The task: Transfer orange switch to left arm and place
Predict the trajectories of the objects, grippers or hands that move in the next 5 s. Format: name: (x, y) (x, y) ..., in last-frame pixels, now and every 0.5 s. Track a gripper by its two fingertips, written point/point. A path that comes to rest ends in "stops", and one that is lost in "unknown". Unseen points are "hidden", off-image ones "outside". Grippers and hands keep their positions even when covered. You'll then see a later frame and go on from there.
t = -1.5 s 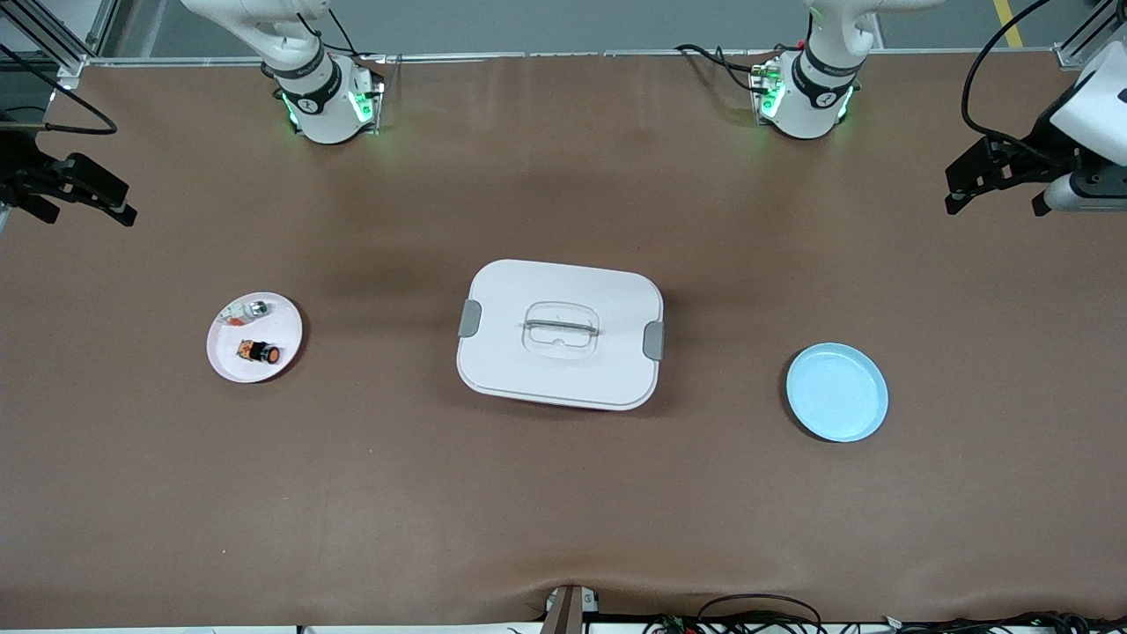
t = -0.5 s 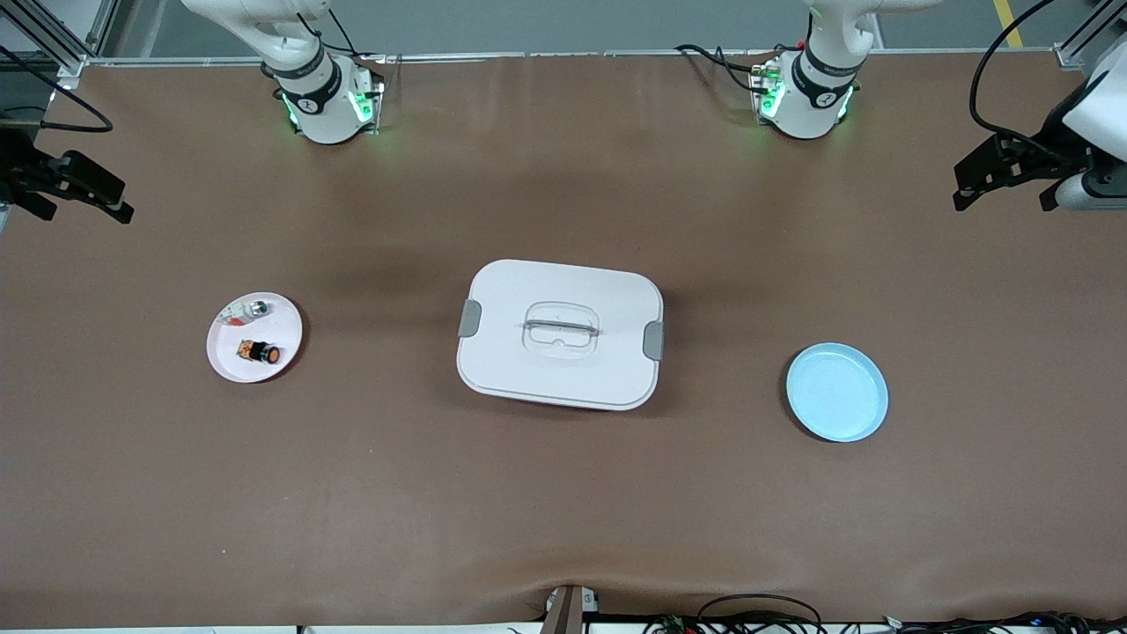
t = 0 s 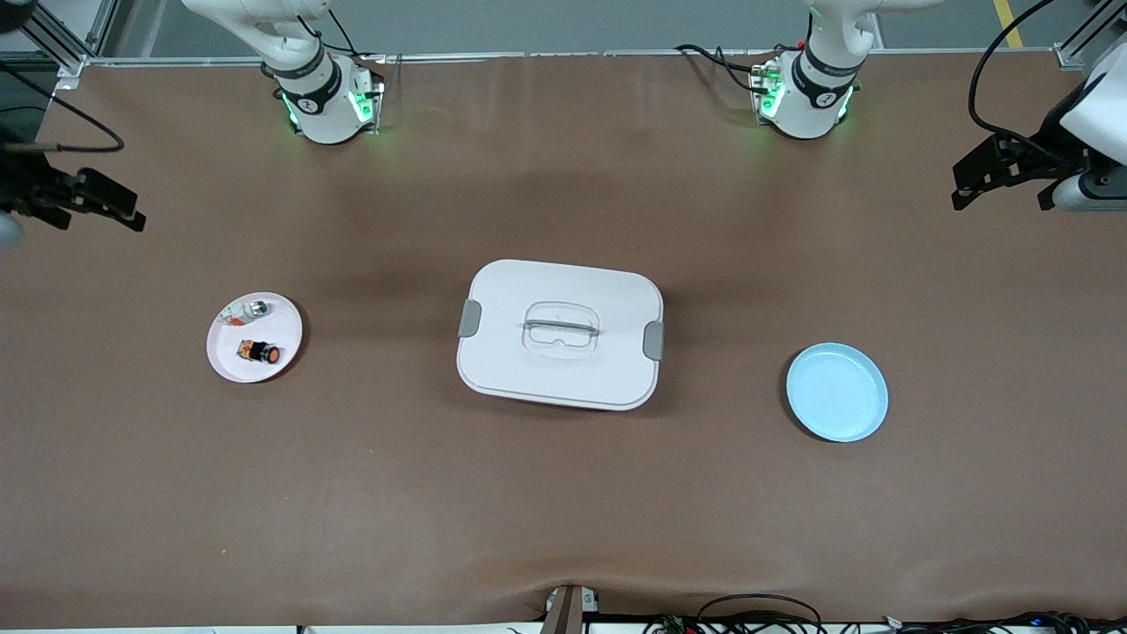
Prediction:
robot's left gripper: (957, 204)/(1036, 205) (955, 206)/(1034, 206) (954, 208)/(1032, 208) (960, 209)/(1037, 208) (960, 222)/(1036, 220) (957, 237)/(1033, 236) (953, 247)/(1028, 246) stops
robot's right gripper: (70, 222)/(139, 224) (63, 248)/(130, 240) (83, 279)/(143, 273) (82, 282)/(142, 280) (134, 300)/(188, 300) (179, 315)/(226, 319) (206, 335)/(249, 343) (216, 347)/(256, 356) (224, 347)/(264, 356) (231, 347)/(269, 357) (236, 346)/(274, 356)

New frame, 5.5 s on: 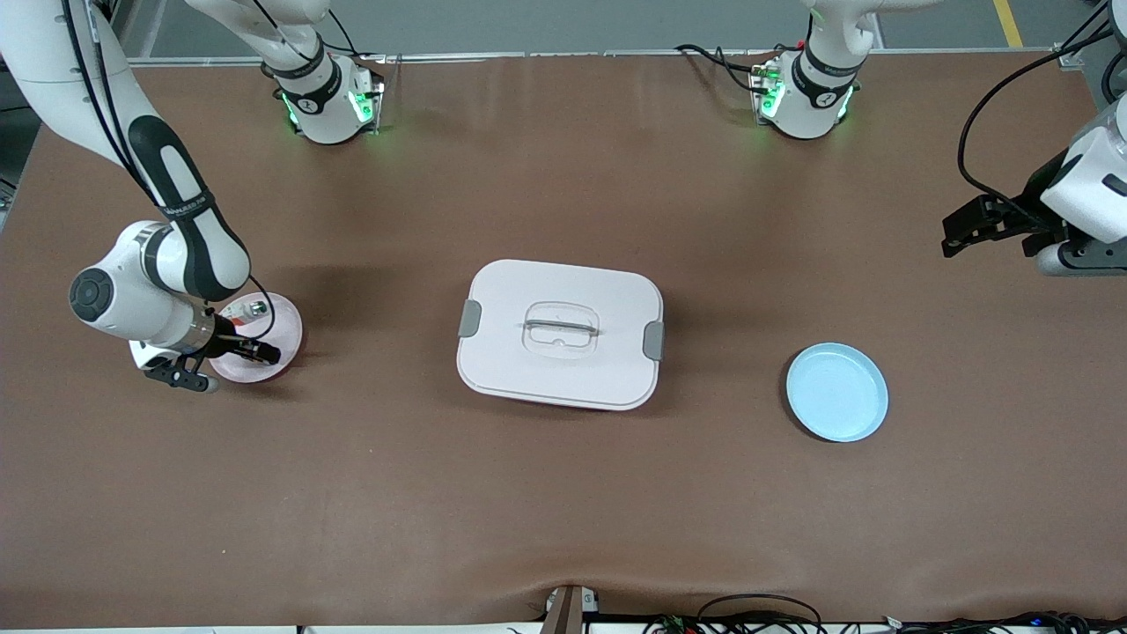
orange and black switch: (259, 352) (262, 352) (273, 349) (295, 342) (352, 331) (409, 319) (459, 297) (508, 303) (544, 314) (575, 316) (586, 319)
robot's left gripper: (947, 251)/(1021, 250) (945, 252)/(1018, 251) (937, 251)/(1010, 251) (932, 252)/(1004, 252) (896, 262)/(961, 267) (801, 245)/(862, 264) (717, 262)/(765, 287) (647, 281)/(688, 293) (613, 299)/(651, 308) (602, 305)/(635, 319) (588, 313)/(619, 328)
robot's right gripper: (242, 348)/(274, 357) (244, 349)/(273, 358) (266, 341)/(294, 352) (247, 333)/(277, 348) (309, 318)/(337, 340) (397, 302)/(421, 332) (458, 284)/(479, 319) (508, 292)/(525, 330) (546, 305)/(560, 347) (578, 304)/(589, 348) (591, 308)/(599, 354)

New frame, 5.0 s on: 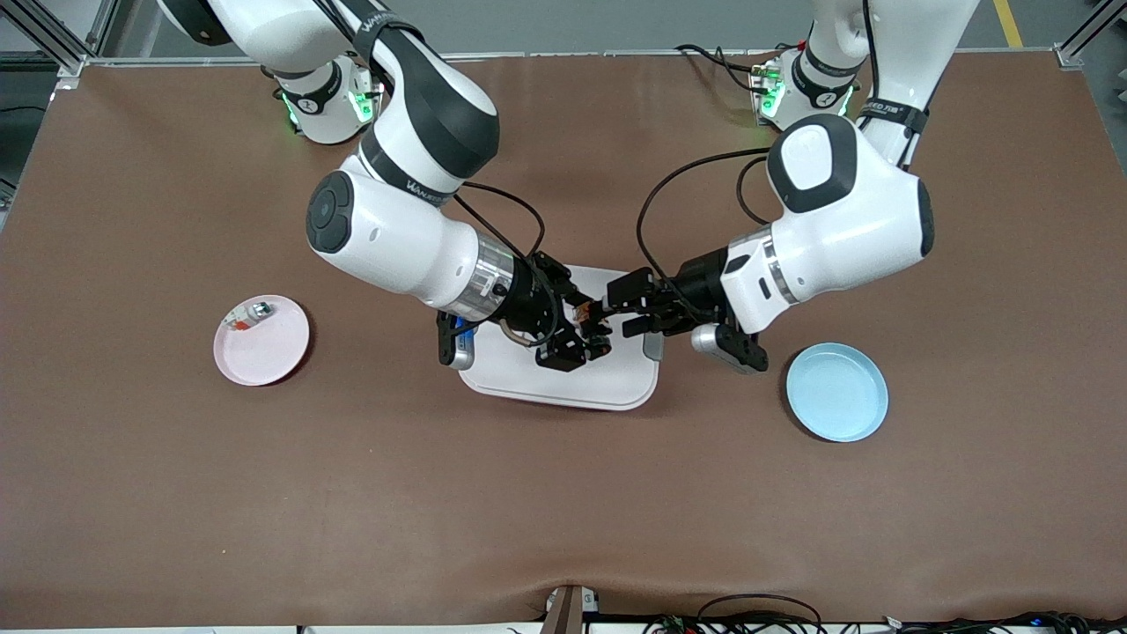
orange and black switch: (586, 319) (586, 321) (593, 326) (623, 360) (718, 399) (827, 405) (884, 408) (879, 411) (869, 409) (854, 404) (845, 401)
robot's left gripper: (590, 314)/(621, 329) (584, 314)/(611, 328) (582, 318)/(595, 325) (608, 335)/(621, 343) (705, 377)/(722, 385) (828, 387)/(845, 400) (884, 391)/(898, 407) (892, 391)/(901, 408) (881, 404)/(886, 422) (863, 393)/(866, 410) (847, 388)/(849, 405)
robot's right gripper: (591, 307)/(599, 353) (594, 312)/(599, 358) (596, 313)/(599, 360) (597, 313)/(600, 371) (543, 316)/(557, 376) (410, 309)/(447, 353) (266, 294)/(315, 322) (167, 283)/(227, 298) (106, 293)/(173, 293) (100, 304)/(168, 303) (100, 304)/(168, 303)

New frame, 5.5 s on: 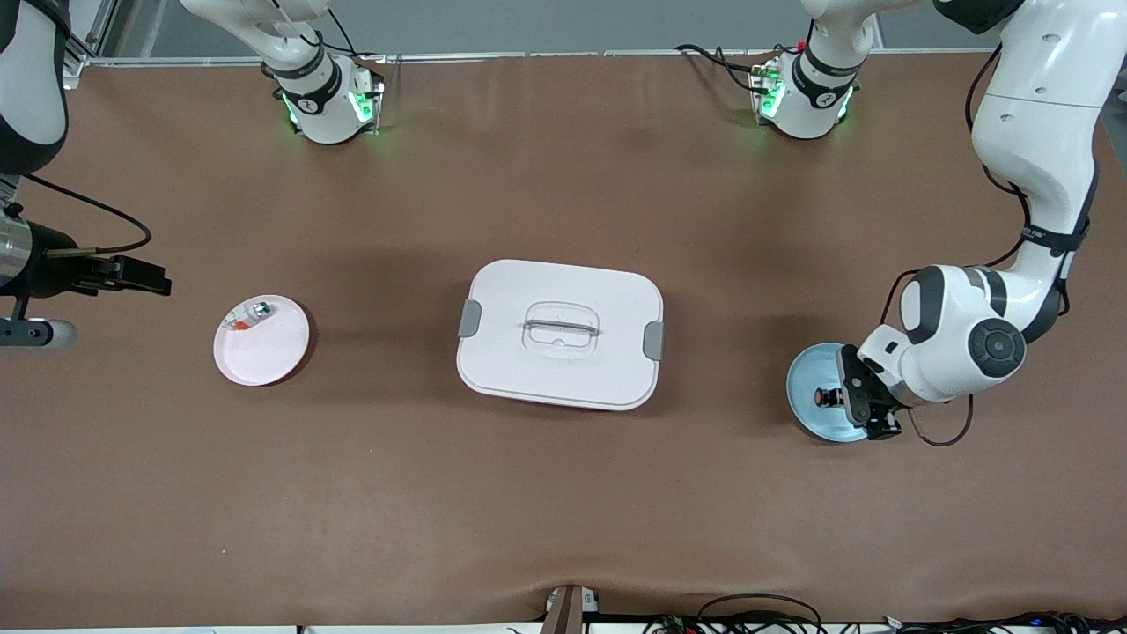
robot's left gripper: (851, 381)/(860, 424) (893, 392)/(930, 439) (925, 408)/(983, 445) (957, 383)/(1028, 406) (944, 340)/(1015, 346) (974, 274)/(1053, 276) (964, 215)/(1040, 210) (953, 205)/(1028, 198) (943, 202)/(1017, 198) (944, 203)/(1019, 199) (948, 211)/(1023, 207)
robot's right gripper: (100, 288)/(167, 288) (93, 284)/(160, 286) (79, 277)/(147, 280) (62, 264)/(132, 267) (70, 260)/(138, 267) (61, 245)/(128, 259) (53, 244)/(122, 253) (61, 239)/(130, 246) (68, 227)/(138, 231) stops

